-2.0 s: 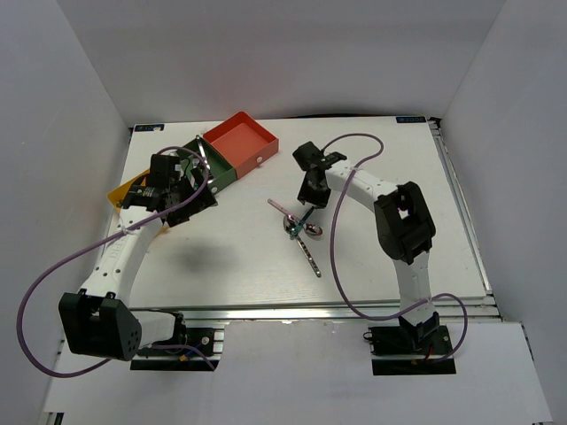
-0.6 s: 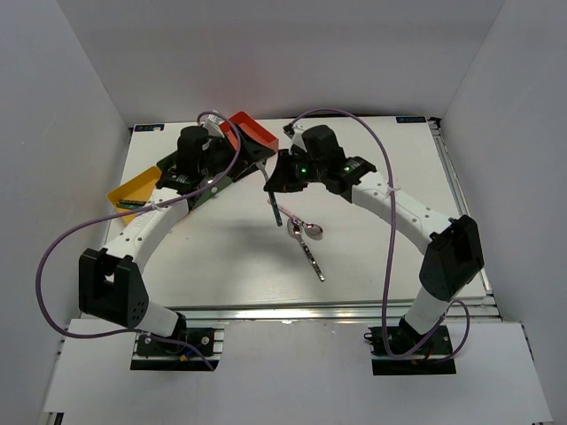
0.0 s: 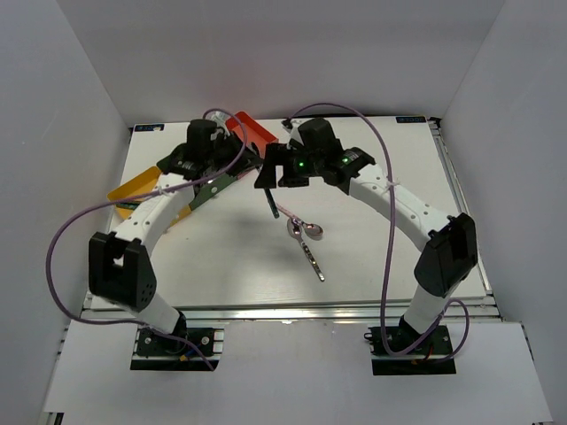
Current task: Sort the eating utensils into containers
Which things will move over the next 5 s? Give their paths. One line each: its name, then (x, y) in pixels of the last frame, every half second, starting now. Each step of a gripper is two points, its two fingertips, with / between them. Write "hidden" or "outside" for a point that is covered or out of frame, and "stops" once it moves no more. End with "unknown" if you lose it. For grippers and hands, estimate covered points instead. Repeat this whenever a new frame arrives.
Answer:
green-handled spoon: (265, 184) (225, 135) (230, 126) (234, 143) (244, 145) stops
spoon with dark patterned handle: (306, 250) (306, 250) (306, 250) (306, 250) (306, 250) (306, 250) (304, 250) (285, 238) (258, 211) (254, 199) (249, 180)
robot's left gripper: (261, 161)/(262, 161) (219, 114)/(220, 114) (222, 99)/(223, 99) (230, 123)/(232, 123) (223, 120)/(247, 119) (192, 132)/(219, 118) (184, 191)/(209, 174) (241, 210)/(259, 193) (253, 208)/(264, 198) (253, 172)/(253, 172) (233, 120)/(233, 120)
robot's right gripper: (257, 183)/(279, 183) (318, 191)/(343, 196) (323, 210)/(348, 214) (322, 211)/(348, 216) (320, 211)/(346, 214) (301, 243)/(316, 238) (309, 262)/(317, 259) (283, 247)/(284, 246) (257, 220)/(259, 219) (262, 202)/(286, 202) (313, 212)/(339, 212)

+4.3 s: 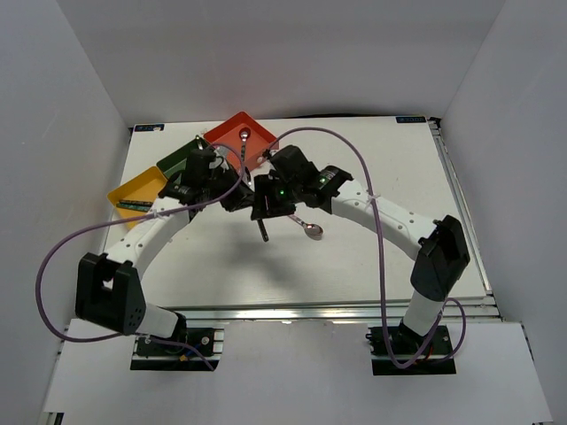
spoon with dark patterned handle: (256, 205) (251, 186) (245, 167) (240, 148) stops
pink-handled spoon: (296, 219) (296, 219) (296, 219) (296, 219) (296, 219) (282, 220) (263, 214) (255, 201) (239, 156) (236, 128) (239, 141)
robot's left gripper: (260, 199)/(260, 199) (233, 124)/(233, 124) (238, 117)/(238, 117) (225, 116)/(248, 112) (193, 152)/(220, 140) (207, 200)/(229, 185) (246, 202)/(262, 186) (256, 182)/(258, 180) (233, 124)/(235, 124) (233, 96)/(235, 95) (232, 112)/(240, 112)
robot's right gripper: (252, 216)/(267, 214) (307, 201)/(333, 203) (316, 221)/(343, 220) (307, 218)/(332, 214) (293, 216)/(310, 208) (286, 228)/(287, 227) (256, 207)/(257, 207) (256, 203)/(270, 203) (310, 207)/(329, 211) (315, 224)/(337, 227) (312, 227)/(334, 231)

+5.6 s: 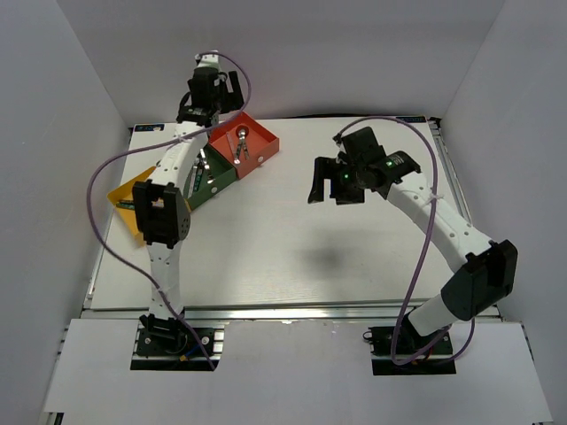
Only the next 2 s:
robot's left gripper: (212, 101)/(238, 97) (155, 195)/(185, 182) (143, 230)/(173, 214) (139, 227)/(170, 209) (136, 227)/(166, 209)
robot's right gripper: (310, 200)/(336, 202) (358, 175)/(391, 177) (366, 202)/(399, 203) (369, 209)/(400, 210) (364, 212)/(395, 213)

